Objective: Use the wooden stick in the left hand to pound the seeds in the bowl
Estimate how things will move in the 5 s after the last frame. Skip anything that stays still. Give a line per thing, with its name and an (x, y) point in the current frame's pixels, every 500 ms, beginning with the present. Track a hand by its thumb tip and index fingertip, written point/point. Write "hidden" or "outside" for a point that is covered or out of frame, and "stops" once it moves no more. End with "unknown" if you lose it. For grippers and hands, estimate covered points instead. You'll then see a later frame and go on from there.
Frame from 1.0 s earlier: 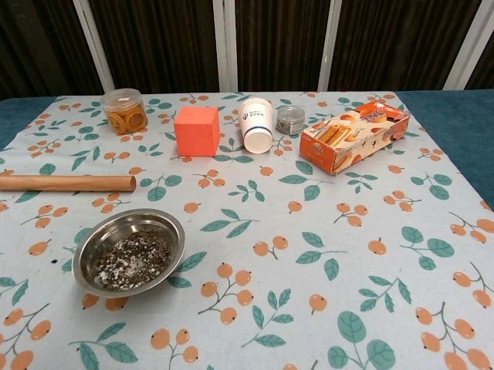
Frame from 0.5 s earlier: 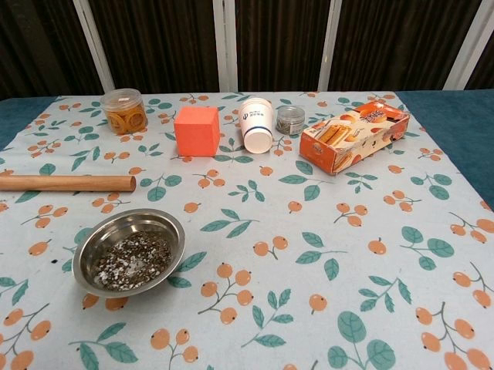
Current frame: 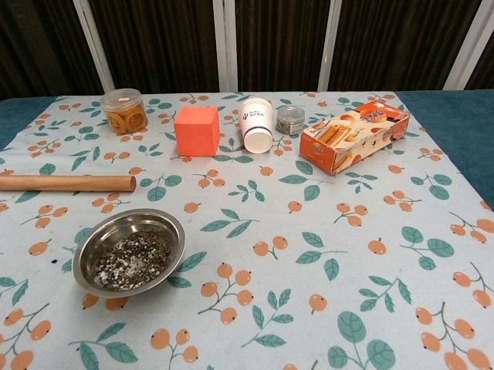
wooden stick: (63, 183) (63, 183) (63, 183) (63, 183) (63, 183) (63, 183) (65, 177) (95, 137) (120, 100) (127, 129) (126, 158)
left robot hand: outside (17, 156)/(32, 114) (70, 173)/(79, 141) (103, 183)/(109, 158) (115, 193)/(120, 170) (125, 187)/(127, 175) (126, 169)/(128, 155) (147, 110)/(147, 91) (127, 29)/(133, 23) (106, 51)/(126, 45) (104, 85)/(125, 79)

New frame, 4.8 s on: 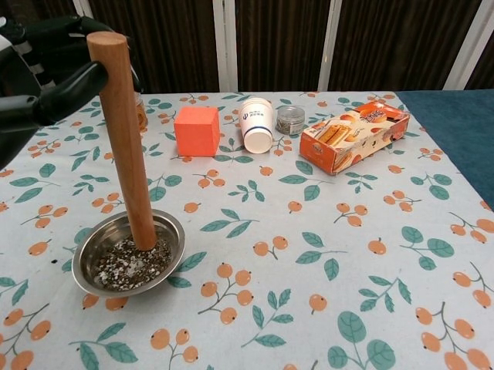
wooden stick: (127, 146) (126, 176) (128, 181) (130, 174) (129, 184) (125, 180) (119, 146) (101, 112) (61, 119) (42, 153) (48, 178)
left robot hand: (103, 69)/(123, 65) (106, 109)/(127, 101) (108, 116)/(128, 106) (111, 110)/(130, 99) (115, 125)/(134, 114) (108, 120)/(128, 108) (103, 74)/(123, 67) (100, 41)/(114, 32) (104, 89)/(104, 68) (102, 140)/(105, 123) (108, 168)/(111, 152)

